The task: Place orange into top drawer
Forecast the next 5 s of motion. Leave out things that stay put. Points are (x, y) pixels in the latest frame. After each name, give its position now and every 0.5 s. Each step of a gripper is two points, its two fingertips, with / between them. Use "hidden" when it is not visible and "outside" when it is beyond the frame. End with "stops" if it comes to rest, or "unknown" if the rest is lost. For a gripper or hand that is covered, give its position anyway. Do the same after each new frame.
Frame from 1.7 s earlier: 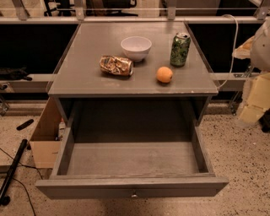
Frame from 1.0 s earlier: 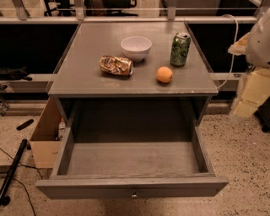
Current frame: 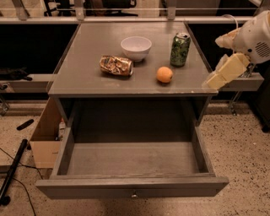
robot gripper: (205, 86)/(216, 41) (194, 85)/(208, 43) (186, 81)/(200, 41) (178, 76)/(191, 39) (174, 75)/(186, 38) (168, 77)/(180, 42) (167, 81)/(177, 47) (166, 85)/(175, 52) (162, 87)/(171, 55) (160, 87)/(169, 56) (159, 84)/(165, 61)

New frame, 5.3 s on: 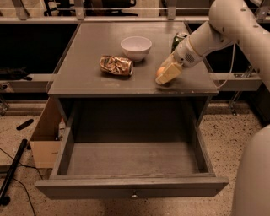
orange: (165, 75) (165, 75) (166, 75) (167, 74) (173, 82) (182, 94) (190, 106) (186, 116) (183, 126) (178, 133) (173, 135)
robot gripper: (158, 81)/(162, 66) (159, 80)/(161, 68) (159, 80)/(161, 68) (160, 79)/(162, 67) (165, 88)/(169, 74) (173, 100)/(178, 84) (181, 113)/(187, 94) (177, 122)/(183, 104) (173, 130)/(180, 115) (169, 137)/(176, 123) (164, 138)/(171, 126)

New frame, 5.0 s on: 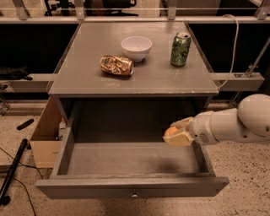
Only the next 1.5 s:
orange: (173, 135) (169, 138) (159, 141) (158, 142)
robot gripper: (164, 138)/(171, 126) (160, 141)/(167, 129) (151, 144)/(158, 133) (151, 144)/(158, 134)

